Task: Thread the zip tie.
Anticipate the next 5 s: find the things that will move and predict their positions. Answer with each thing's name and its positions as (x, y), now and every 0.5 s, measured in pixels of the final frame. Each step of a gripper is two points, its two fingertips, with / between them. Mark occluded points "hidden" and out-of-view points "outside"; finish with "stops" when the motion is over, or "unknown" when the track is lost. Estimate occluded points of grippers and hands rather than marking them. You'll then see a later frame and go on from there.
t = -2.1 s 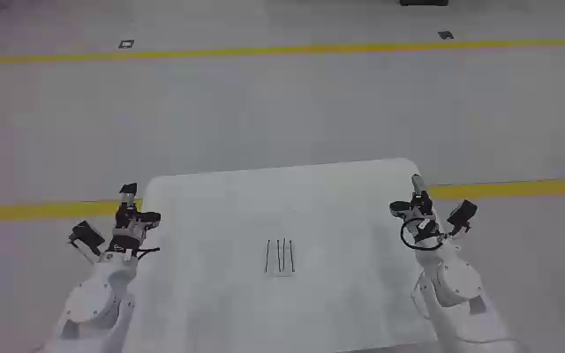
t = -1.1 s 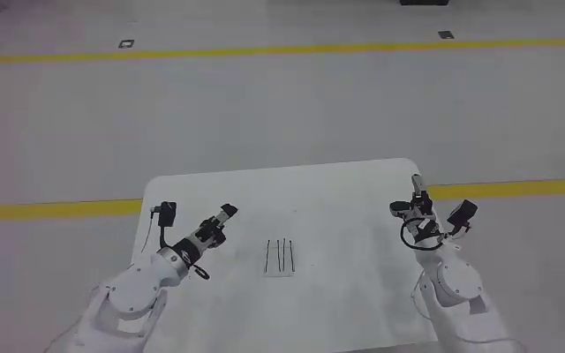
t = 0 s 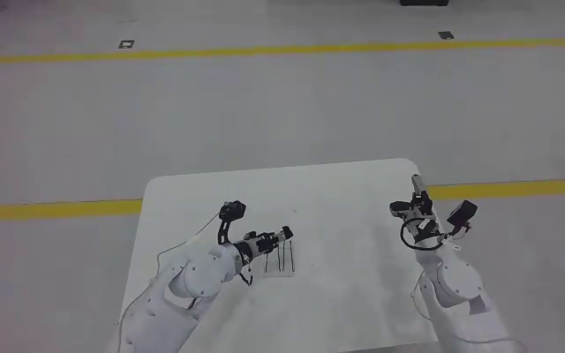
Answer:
robot's left gripper: (256, 241)/(291, 231) (269, 247)/(307, 244) (272, 249)/(313, 250) (264, 244)/(307, 252) (263, 243)/(306, 249) (265, 242)/(308, 250) (275, 248)/(296, 252) (279, 249)/(289, 251) (279, 251)/(286, 252) (278, 251)/(285, 252) (275, 251)/(283, 252)

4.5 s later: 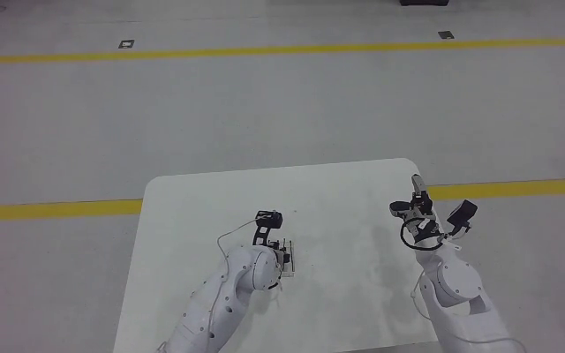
black zip tie: (279, 256) (279, 256) (278, 256) (280, 255) (283, 254) (288, 250) (295, 252) (297, 255) (290, 259) (285, 262) (273, 262)
robot's left gripper: (278, 251)/(284, 252) (275, 251)/(282, 252) (274, 252)/(283, 253) (278, 253)/(278, 253) (280, 248)/(281, 248) (289, 242)/(290, 242) (298, 247)/(298, 247) (298, 252)/(299, 252) (292, 254)/(292, 254) (287, 259)/(287, 259) (276, 257)/(276, 257)
robot's right gripper: (417, 175)/(396, 206) (417, 175)/(396, 206) (417, 175)/(396, 206) (417, 175)/(396, 206) (417, 175)/(396, 206) (417, 175)/(396, 206) (412, 174)/(393, 203) (384, 191)/(371, 213) (373, 197)/(365, 218) (360, 210)/(353, 227) (342, 219)/(343, 235)

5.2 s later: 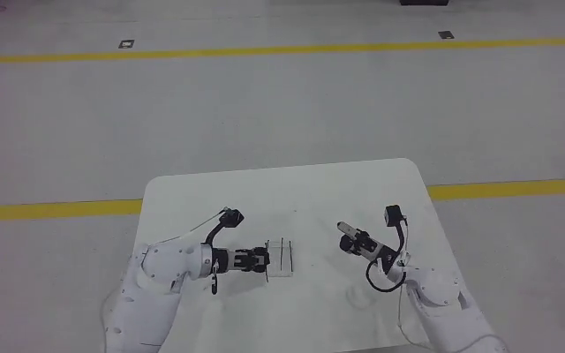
black zip tie: (267, 261) (262, 257) (257, 252) (253, 244) (248, 243) (230, 239) (228, 243) (218, 239) (210, 237) stops
robot's left gripper: (269, 259)/(269, 259) (266, 254)/(267, 254) (261, 249)/(261, 250) (259, 238)/(259, 239) (253, 238)/(253, 238) (234, 235)/(234, 235) (232, 239)/(232, 239) (230, 237)/(230, 237) (216, 234)/(216, 234) stops
robot's right gripper: (339, 223)/(343, 240) (340, 223)/(343, 240) (340, 223)/(343, 240) (340, 223)/(343, 240) (340, 223)/(343, 240) (340, 223)/(343, 240) (294, 231)/(313, 245) (288, 232)/(313, 244) (288, 232)/(313, 244) (280, 245)/(321, 244) (281, 248)/(325, 242)

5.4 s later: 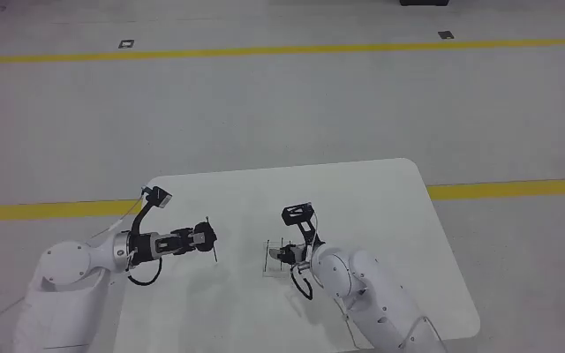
black zip tie: (212, 239) (212, 239) (212, 239) (206, 233) stops
robot's left gripper: (216, 234)/(216, 234) (216, 234)/(216, 234) (216, 234)/(216, 234) (210, 228)/(210, 228) stops
robot's right gripper: (267, 253)/(312, 242) (265, 253)/(312, 244) (258, 255)/(304, 244) (252, 256)/(298, 245) (251, 256)/(297, 246) (247, 259)/(293, 248) (253, 260)/(289, 253) (260, 258)/(289, 254) (263, 256)/(292, 251) stops

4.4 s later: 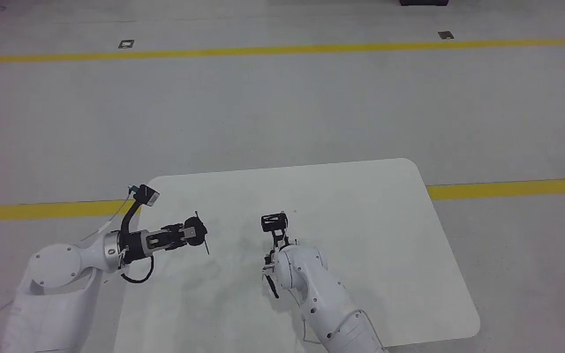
black zip tie: (202, 232) (202, 232) (202, 232) (202, 232) (202, 232) (202, 232) (202, 232) (202, 232) (202, 232) (205, 237) (214, 248)
black zip tie: hidden hidden hidden hidden hidden hidden hidden hidden (293, 235) (296, 217) (296, 212)
robot's right gripper: (265, 257)/(292, 253) (266, 256)/(293, 252) (273, 257)/(295, 254) (277, 257)/(296, 255) (276, 257)/(294, 254) (275, 255)/(293, 253) (279, 254)/(289, 253) (288, 253)/(288, 253) (295, 235)/(296, 235) (290, 209)/(291, 209) (284, 198)/(284, 198)

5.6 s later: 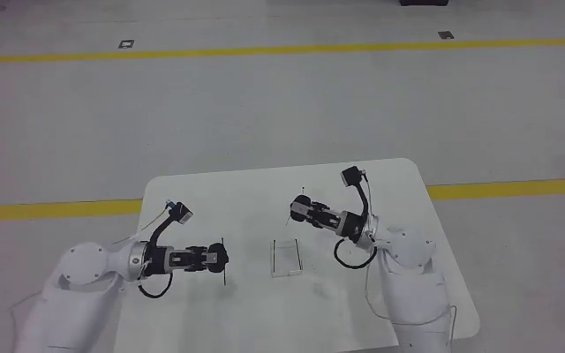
black zip tie: (223, 261) (223, 266) (223, 266) (233, 275) (242, 284) (250, 290) (258, 295) (264, 294) (268, 295) (272, 295) (273, 295)
black zip tie: (296, 206) (298, 213) (298, 213) (295, 211) (293, 209) (289, 215) (285, 222) (283, 229) (281, 233) (283, 237) (283, 240)
robot's left gripper: (228, 257)/(228, 257) (228, 261)/(228, 261) (228, 261)/(228, 261) (237, 268)/(237, 268) (246, 281)/(246, 281) (250, 284)/(250, 284) (264, 292)/(264, 292) (269, 291)/(269, 290) (276, 294)/(276, 293) stops
robot's right gripper: (289, 205)/(289, 205) (291, 213)/(291, 213) (291, 213)/(291, 213) (290, 207)/(290, 207) (286, 209)/(286, 208) (282, 210)/(282, 210) (278, 223)/(278, 222) (277, 230)/(277, 230) (273, 234)/(273, 234) (277, 240)/(277, 240) (276, 242)/(276, 242)

